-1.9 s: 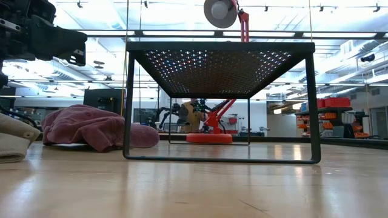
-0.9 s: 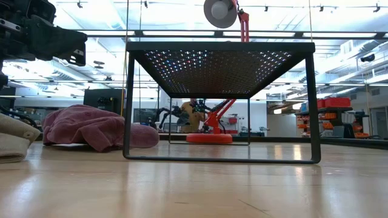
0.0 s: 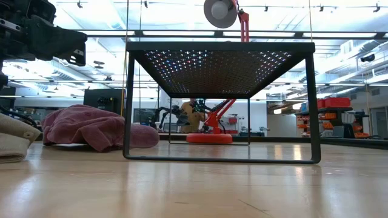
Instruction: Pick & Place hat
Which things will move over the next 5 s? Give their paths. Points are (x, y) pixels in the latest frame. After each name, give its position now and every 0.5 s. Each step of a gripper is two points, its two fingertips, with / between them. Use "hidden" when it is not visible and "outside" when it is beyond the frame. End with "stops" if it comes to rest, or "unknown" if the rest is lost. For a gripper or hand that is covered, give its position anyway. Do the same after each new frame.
beige baseball cap: hidden hidden hidden hidden hidden hidden hidden hidden (320, 9) (275, 17) (244, 14)

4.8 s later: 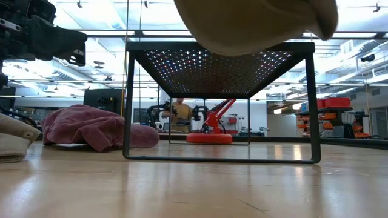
beige baseball cap: (253, 17) (229, 8) (210, 12) (213, 19) (223, 22) (227, 22) (231, 22) (233, 22) stops
robot's right gripper: outside outside outside outside (218, 1)/(218, 1) (218, 3)/(218, 3) (219, 2)/(218, 5) outside/(219, 6) outside/(220, 10) outside/(227, 7) outside/(237, 7)

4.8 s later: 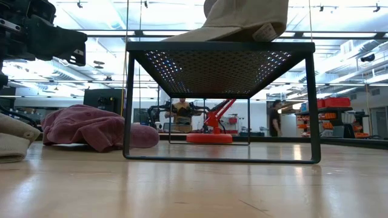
robot's right gripper: outside/(232, 9) outside outside (304, 23)/(303, 24) (270, 38)/(270, 38) (261, 39)/(261, 39) (256, 42)/(256, 42) (266, 49)/(266, 49) (273, 43)/(273, 43) (272, 50)/(272, 50) (256, 52)/(256, 52)

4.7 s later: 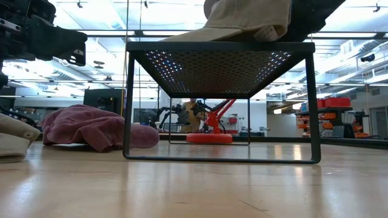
robot's right gripper: (263, 49)/(263, 49) (254, 52)/(254, 52) (251, 52)/(251, 52) (263, 55)/(263, 55) (274, 49)/(274, 49) (273, 53)/(273, 53) (284, 54)/(284, 54) (295, 63)/(295, 63) (300, 63)/(300, 63) (307, 68)/(307, 68) (309, 55)/(309, 55)

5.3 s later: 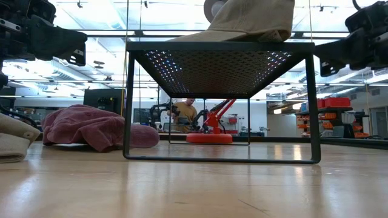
robot's left gripper: (85, 37)/(83, 36) (85, 37)/(83, 36) (85, 37)/(83, 36) (85, 37)/(83, 36) (85, 37)/(83, 36) outside outside outside outside (147, 17)/(147, 15) (145, 47)/(145, 46)

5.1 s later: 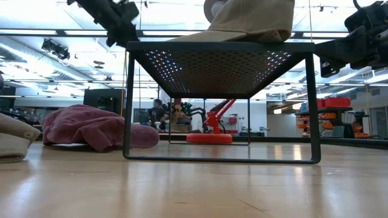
robot's left gripper: (143, 52)/(144, 51) (127, 78)/(138, 76) (122, 93)/(136, 91) (127, 93)/(139, 90) (128, 93)/(126, 93) (118, 93)/(106, 93) (119, 104)/(102, 103) (127, 110)/(111, 110) (124, 118)/(108, 117) (127, 119)/(111, 117) (128, 119)/(112, 118)

